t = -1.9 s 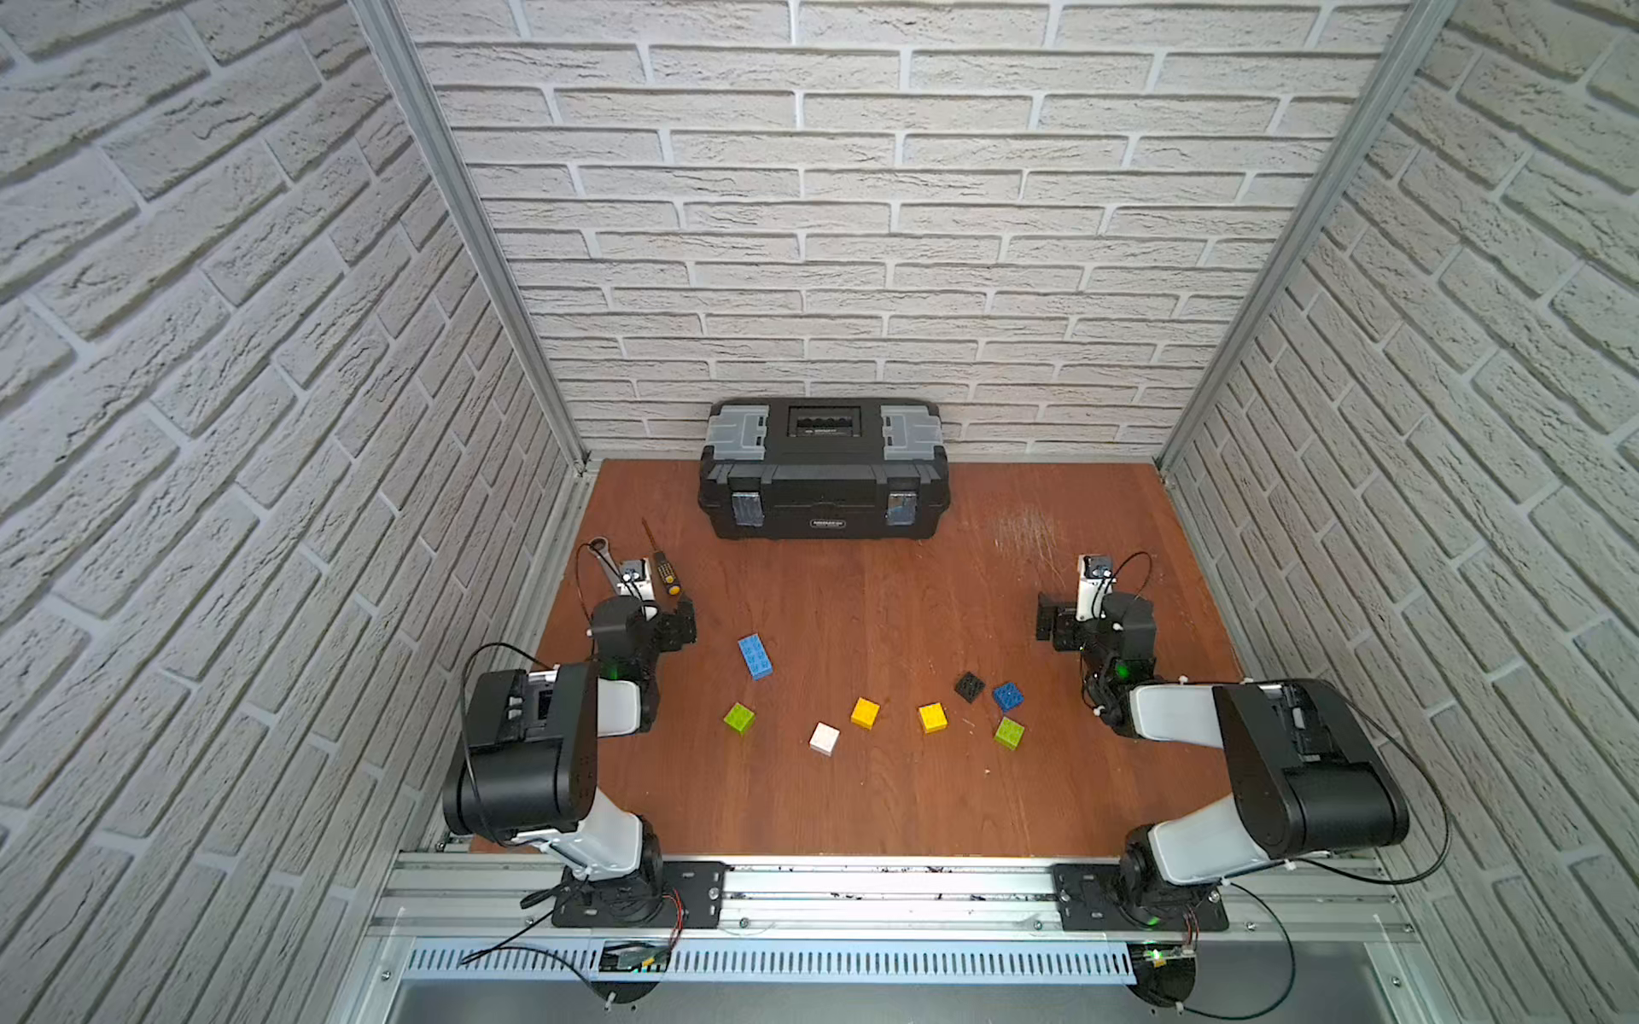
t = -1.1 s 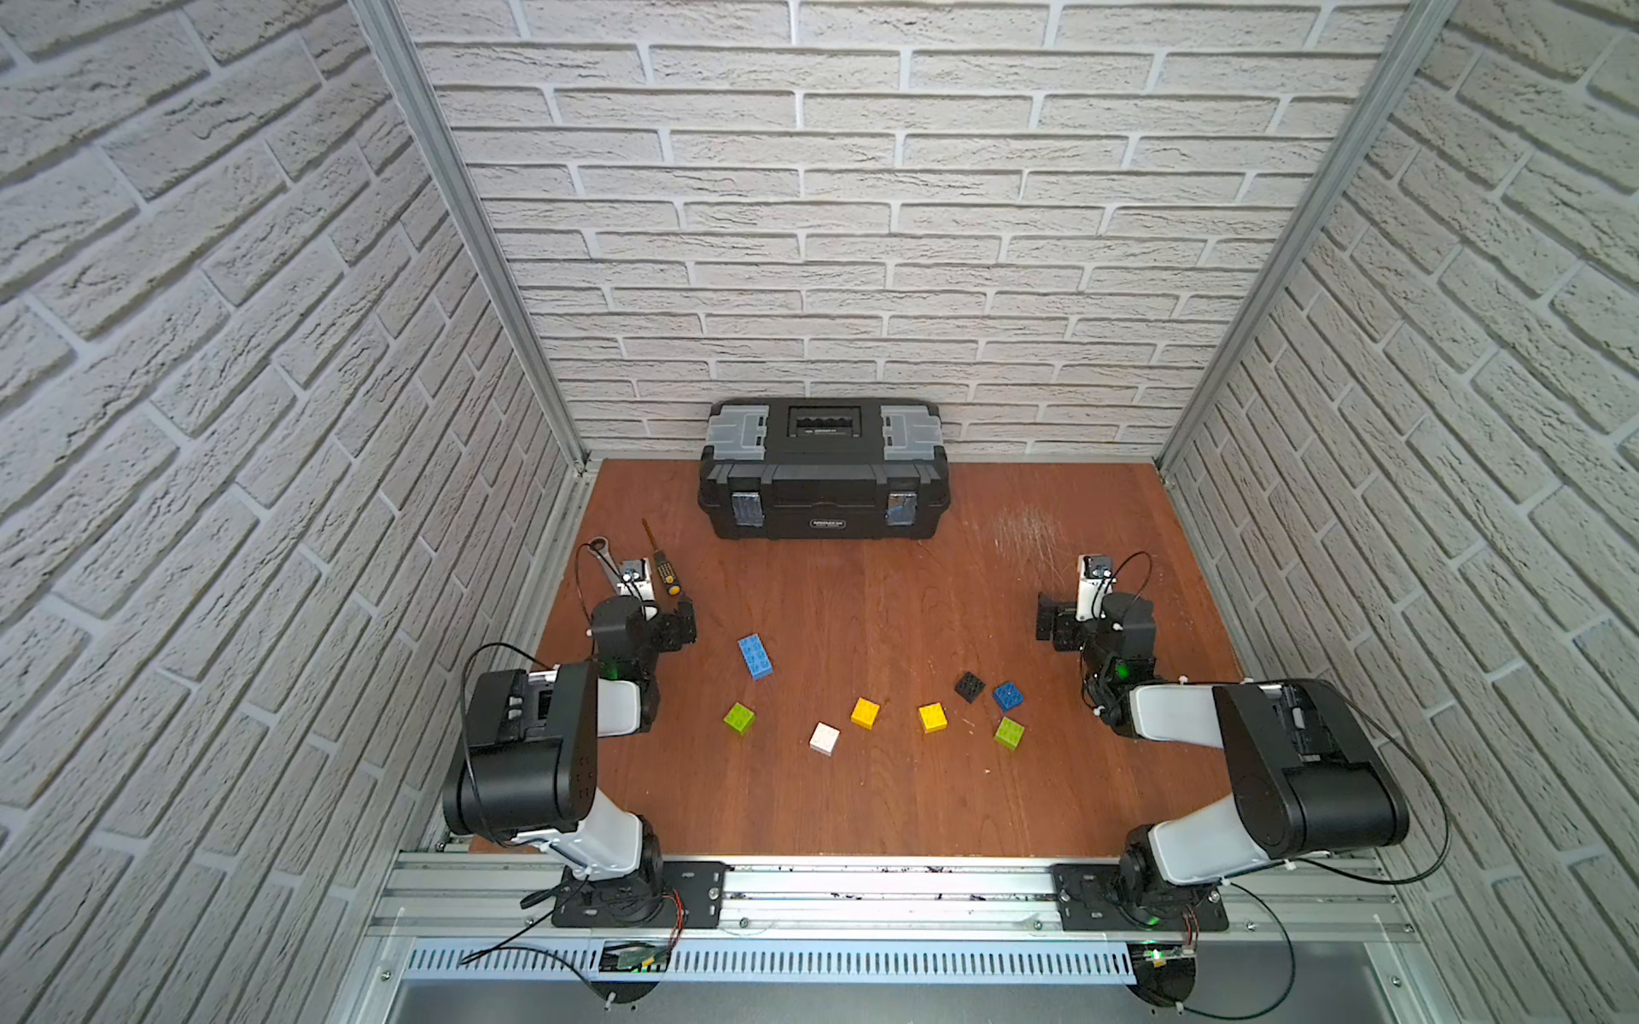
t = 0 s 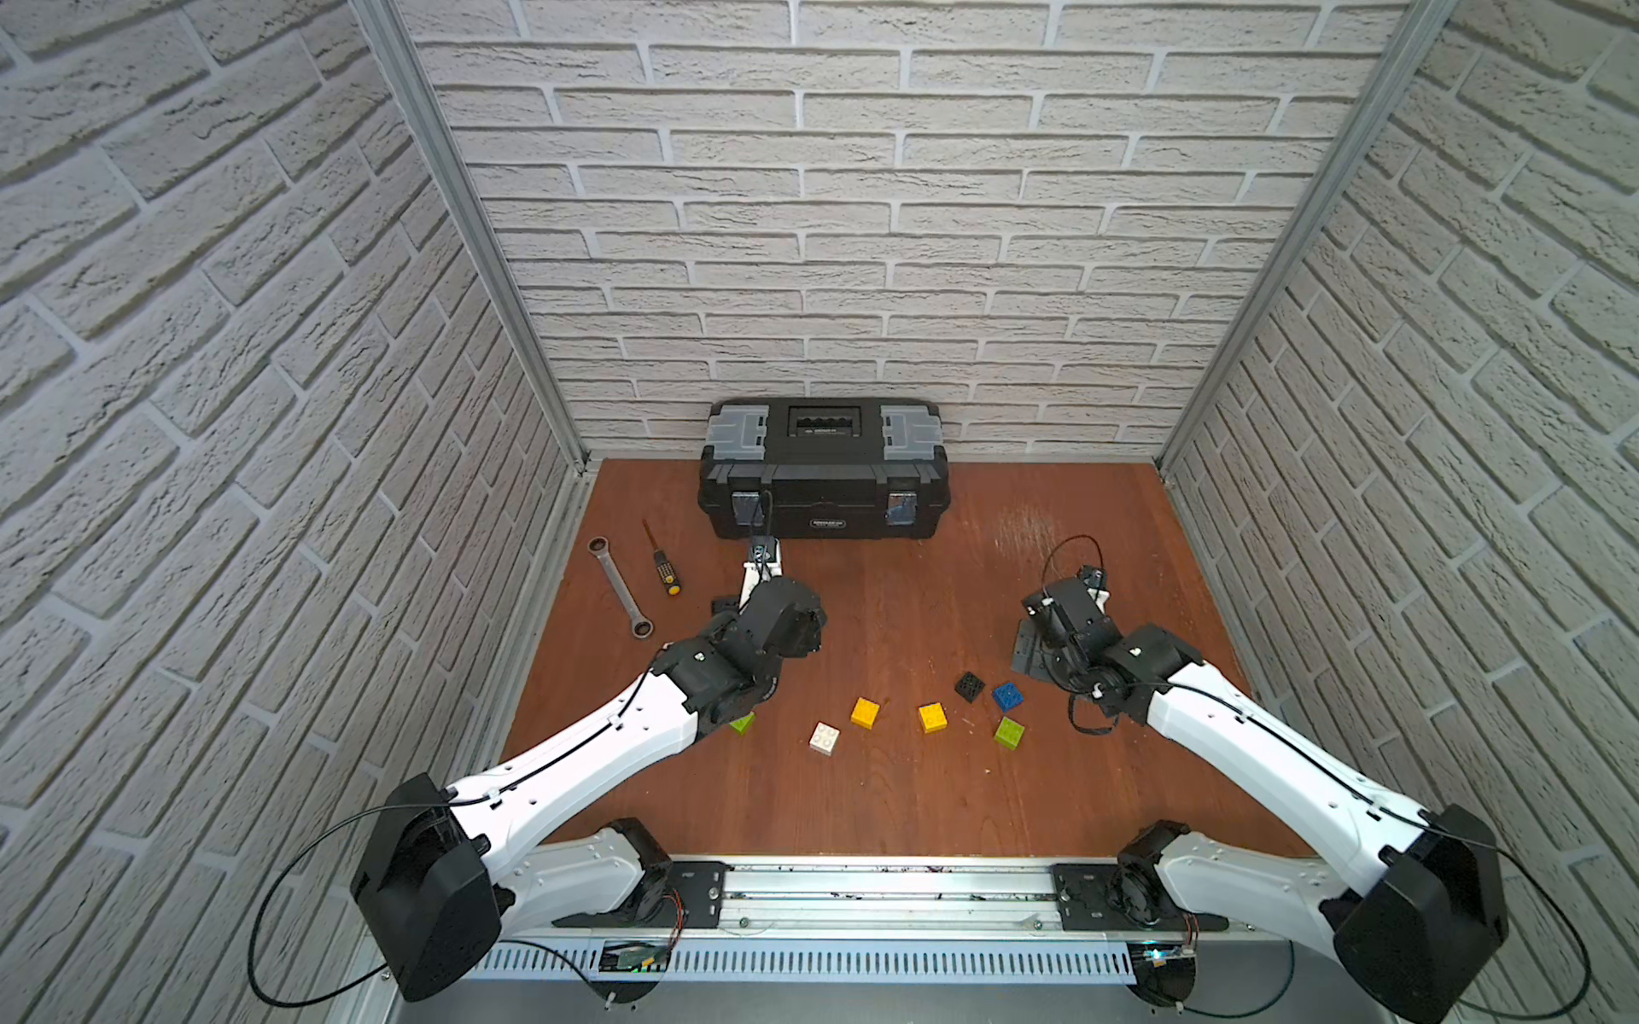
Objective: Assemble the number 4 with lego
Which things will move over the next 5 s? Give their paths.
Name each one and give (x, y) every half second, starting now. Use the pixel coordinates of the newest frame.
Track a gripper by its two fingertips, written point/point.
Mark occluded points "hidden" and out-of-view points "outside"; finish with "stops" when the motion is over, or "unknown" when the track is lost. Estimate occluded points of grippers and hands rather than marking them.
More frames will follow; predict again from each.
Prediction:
left gripper: (781, 632)/(812, 643) (776, 653)/(807, 666) (776, 655)/(807, 668) (779, 658)/(809, 671) (779, 661)/(810, 674) (781, 663)/(812, 676) (781, 665)/(812, 678) (781, 664)/(812, 677) (777, 660)/(808, 673) (770, 661)/(800, 674) (763, 666)/(794, 678)
right gripper: (1017, 666)/(1047, 673) (999, 727)/(1027, 735) (996, 732)/(1027, 740) (1007, 689)/(1037, 694) (1004, 684)/(1034, 689) (985, 702)/(1016, 707) (980, 708)/(1010, 707) (978, 709)/(1009, 705) (978, 709)/(1009, 703) (980, 703)/(1011, 698) (990, 686)/(1022, 684)

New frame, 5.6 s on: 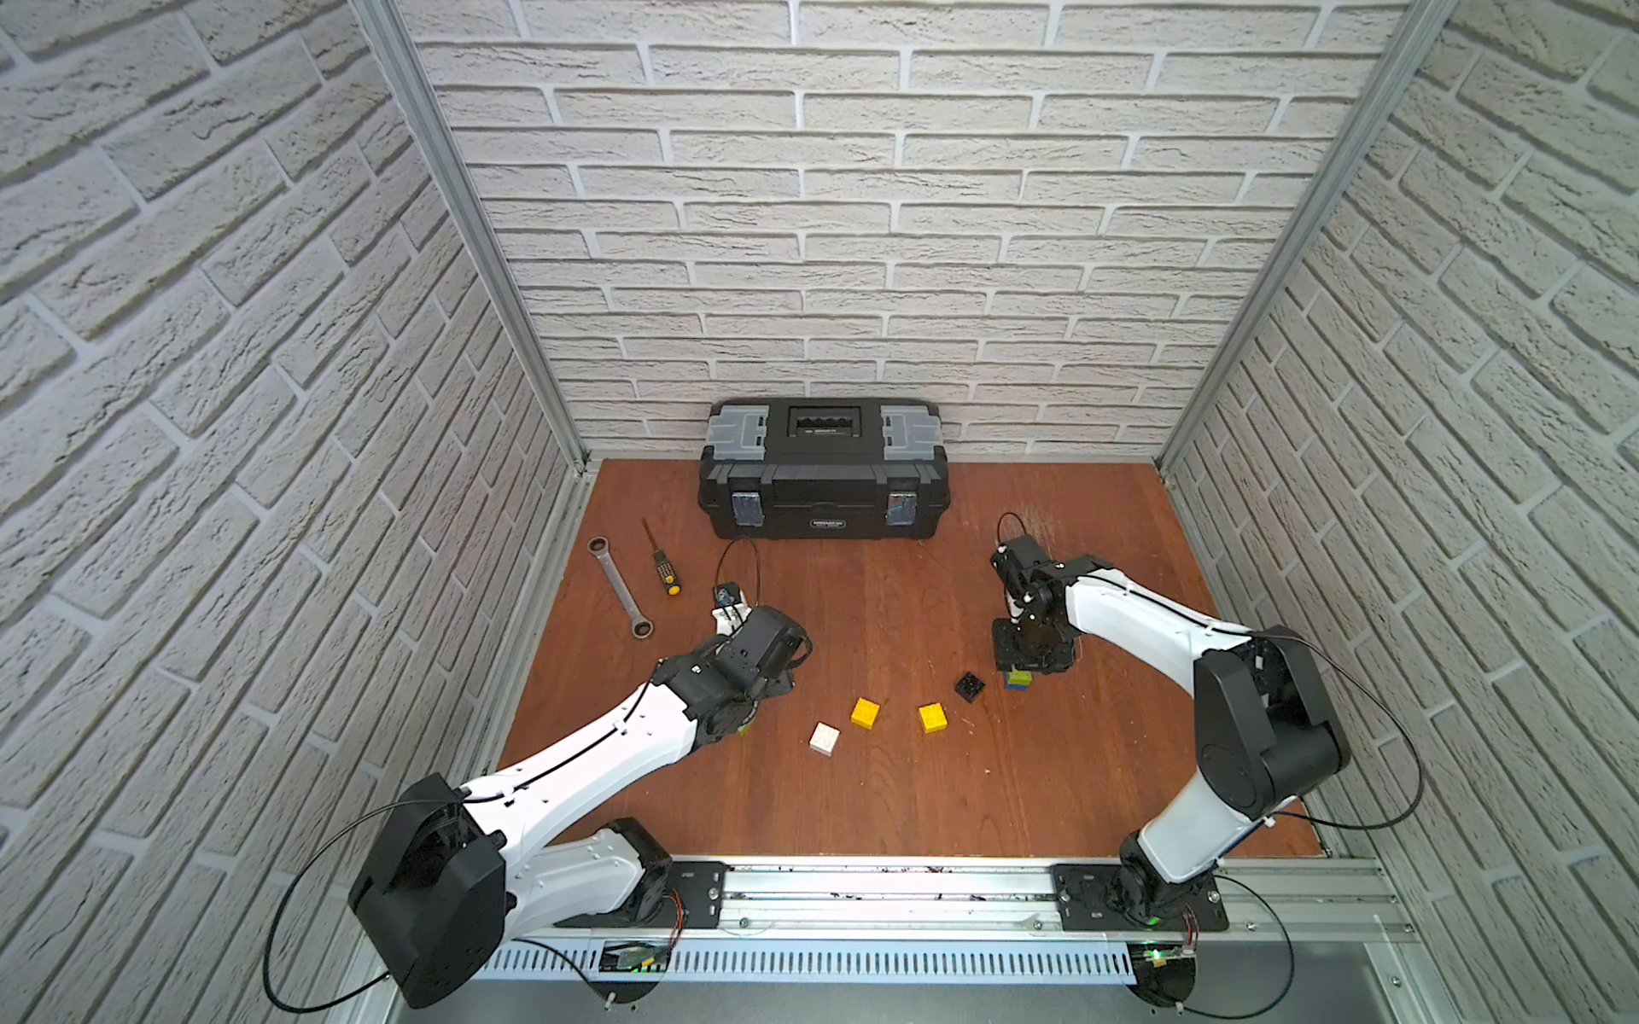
long light blue lego brick: hidden hidden (759, 660) (776, 681) (781, 699) (787, 706) stops
yellow lego brick: (866, 712) (866, 712) (866, 712) (866, 712) (866, 712) (866, 712) (866, 712) (866, 712) hidden (832, 701) (833, 699)
left gripper: (755, 671)/(786, 684) (736, 656)/(765, 654) (725, 649)/(753, 635) (753, 670)/(781, 659) (761, 689)/(789, 678) (778, 692)/(806, 681) (768, 700)/(797, 687) (746, 724)/(772, 709) (748, 724)/(776, 709) (752, 721)/(780, 705) (761, 716)/(787, 698)
right gripper: (1001, 666)/(1035, 666) (954, 704)/(986, 700) (916, 734)/(947, 727) (915, 733)/(945, 725) (899, 753)/(930, 742) (894, 748)/(925, 738) (889, 747)/(920, 737) (864, 731)/(895, 723) (837, 714)/(868, 706) (850, 715)/(880, 707) (902, 729)/(933, 719)

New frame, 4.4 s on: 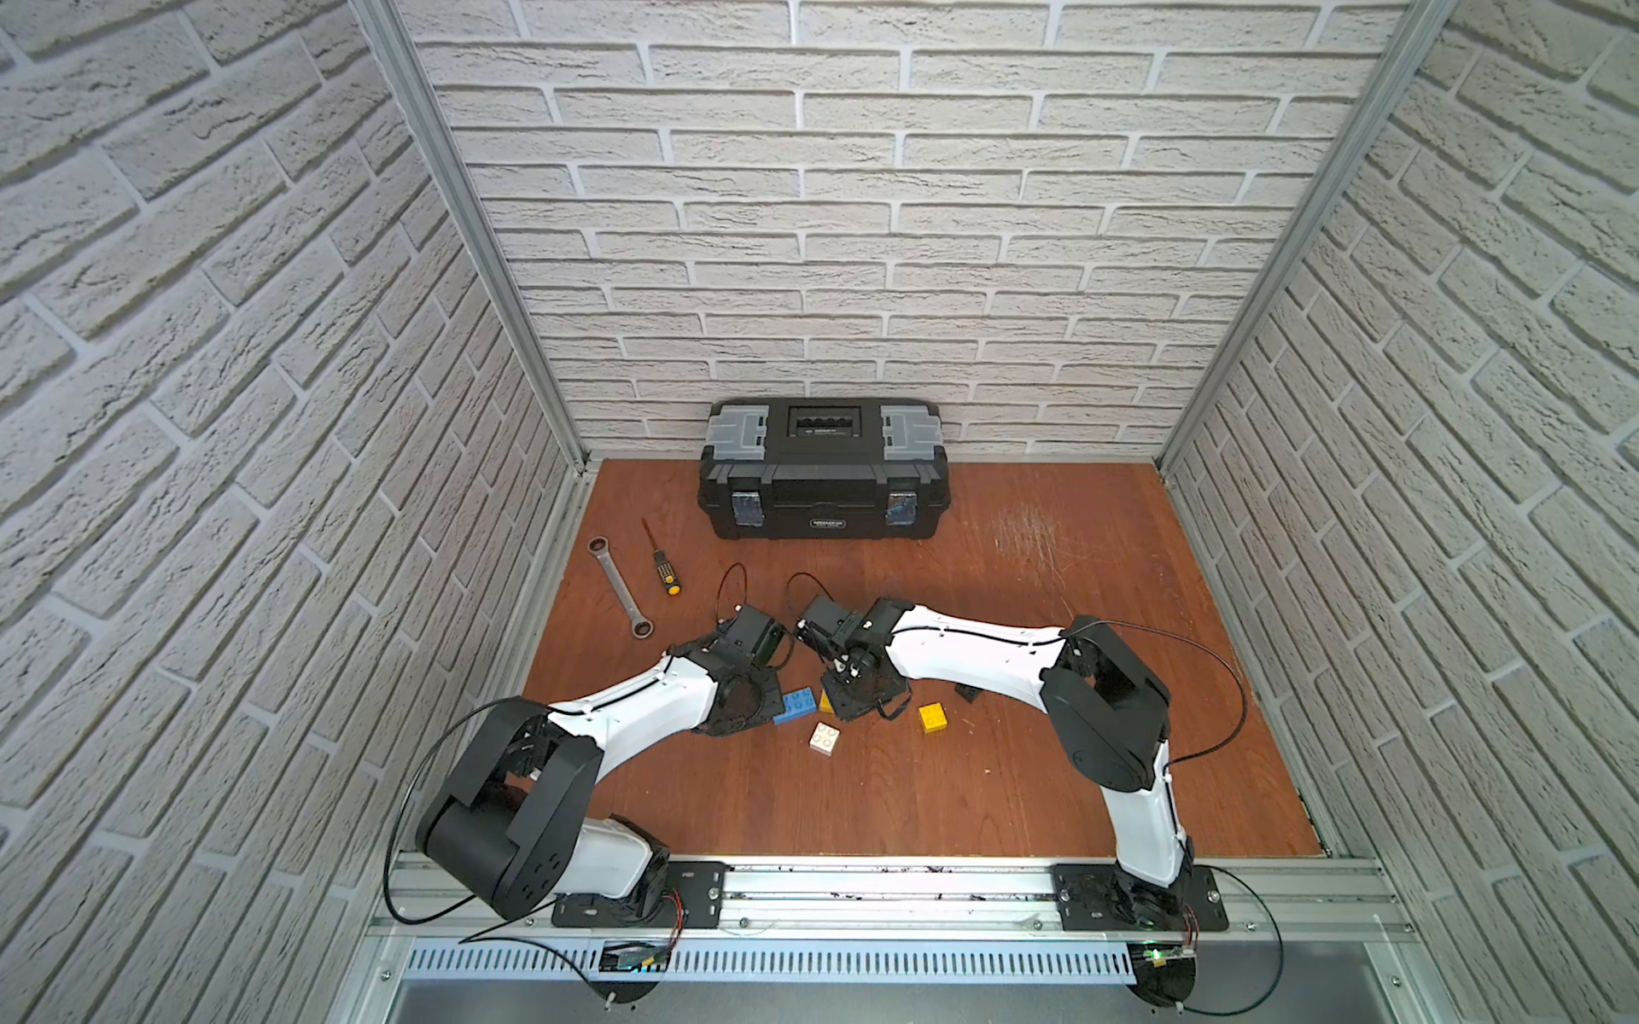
yellow lego brick: (932, 717) hidden hidden hidden hidden hidden hidden hidden hidden hidden (945, 665)
right gripper: (837, 712)/(868, 704) (899, 730)/(930, 719) (914, 724)/(945, 717) (918, 724)/(949, 717) (955, 708)/(986, 707) (949, 683)/(980, 683) (937, 674)/(968, 672) (931, 672)/(962, 667) stops

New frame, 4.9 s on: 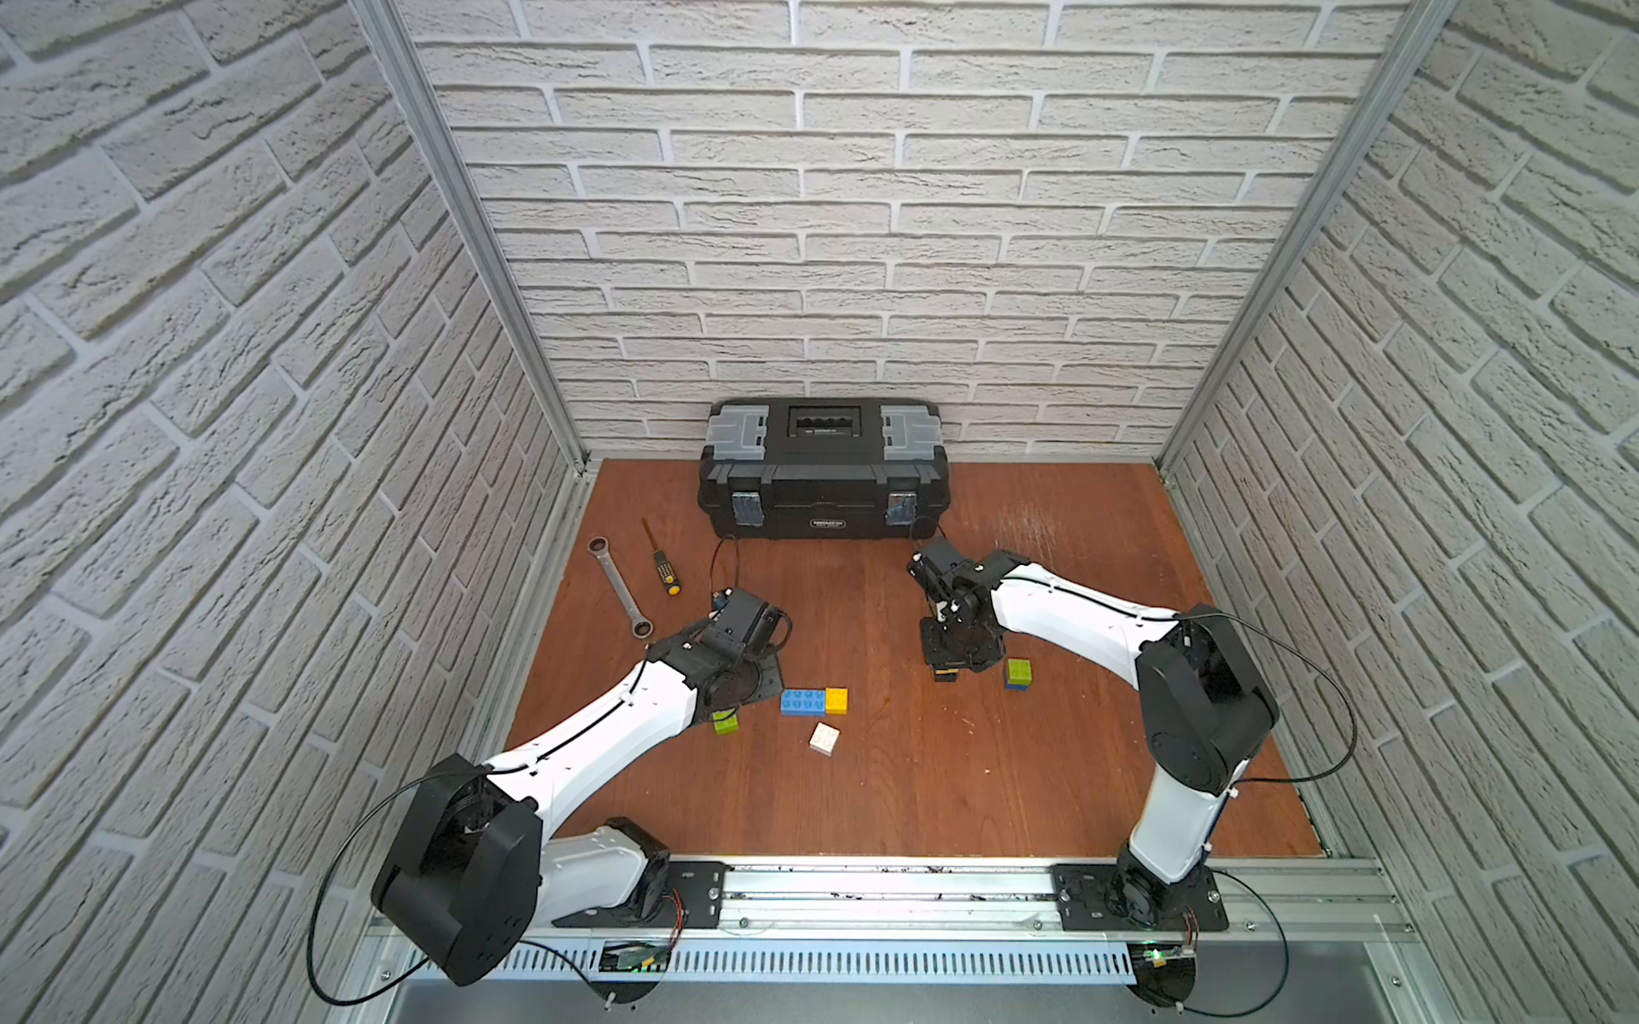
left gripper: (748, 701)/(776, 686) (748, 701)/(776, 686) (736, 709)/(763, 692) (711, 720)/(736, 700) (704, 729)/(727, 704) (651, 708)/(674, 686) (619, 708)/(642, 688) (622, 723)/(645, 702) (654, 735)/(678, 711) (683, 735)/(709, 710) (693, 734)/(719, 708)
right gripper: (930, 666)/(960, 660) (930, 661)/(962, 657) (931, 659)/(964, 657) (908, 671)/(940, 665) (841, 703)/(871, 691) (754, 730)/(783, 716) (715, 739)/(743, 724) (708, 736)/(736, 721) (755, 733)/(781, 716) (799, 741)/(825, 725) (809, 748)/(835, 732)

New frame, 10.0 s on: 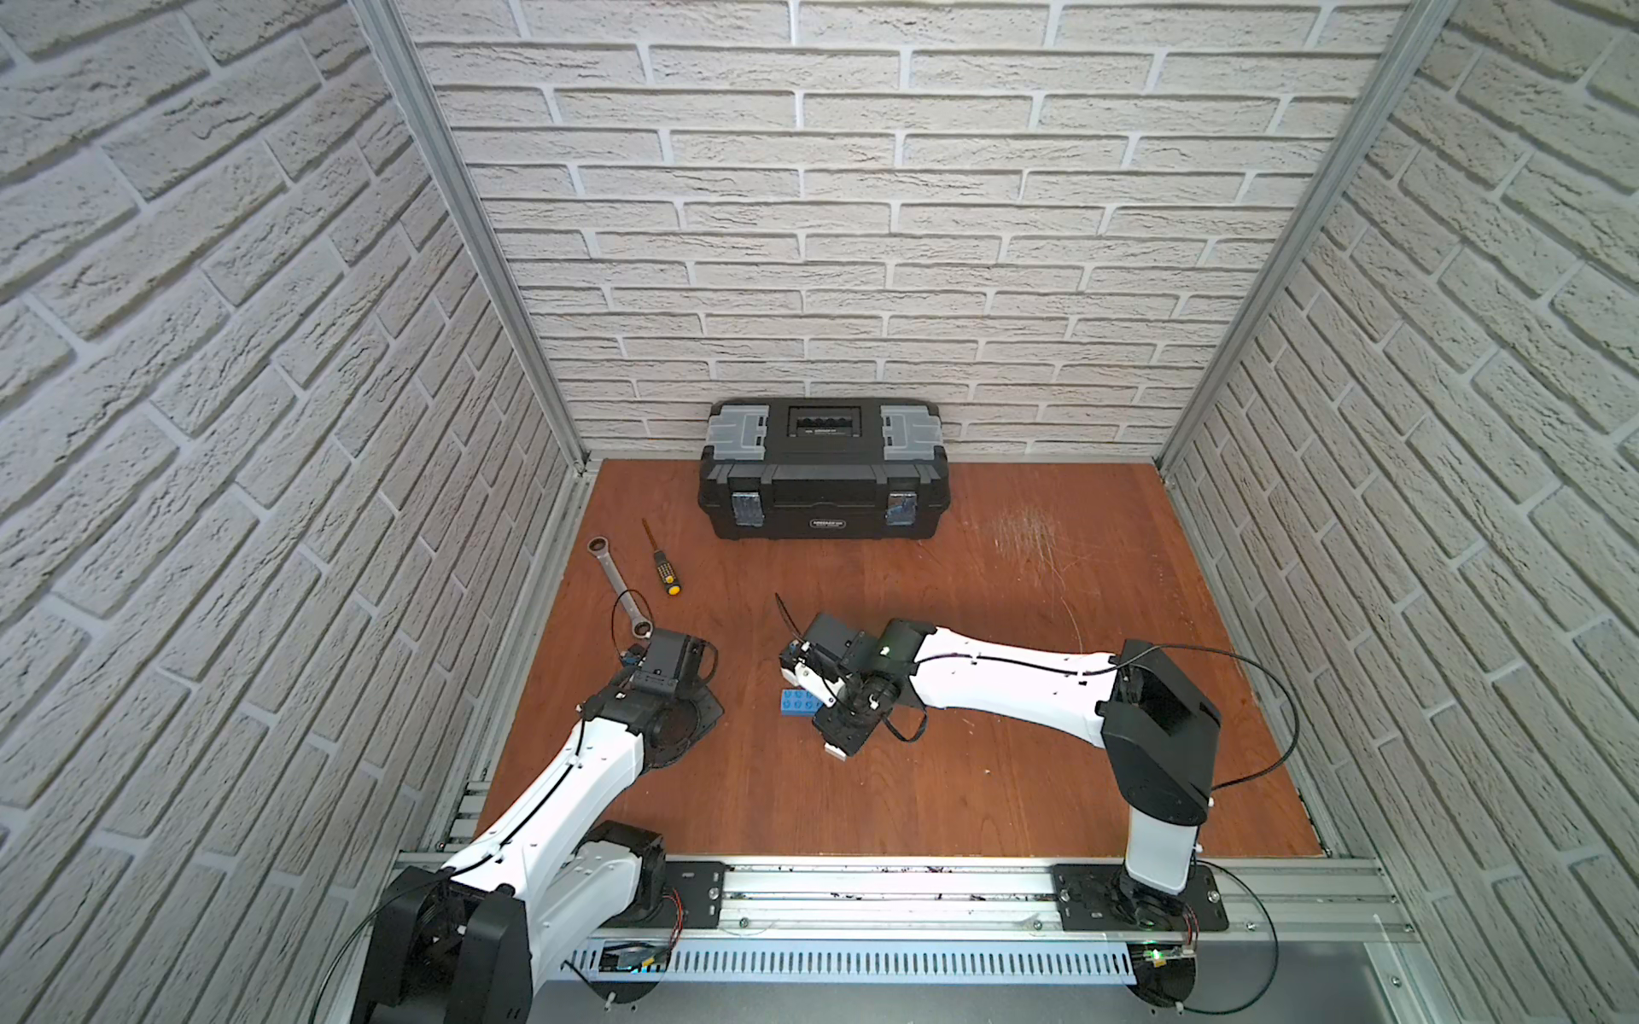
right gripper: (830, 745)/(855, 730) (832, 749)/(857, 734) (832, 750)/(858, 735) (833, 751)/(858, 735) (837, 754)/(863, 738) (844, 757)/(870, 742) (840, 755)/(867, 739) (831, 739)/(860, 725) (813, 705)/(844, 695) (796, 697)/(827, 692) (792, 698)/(822, 694)

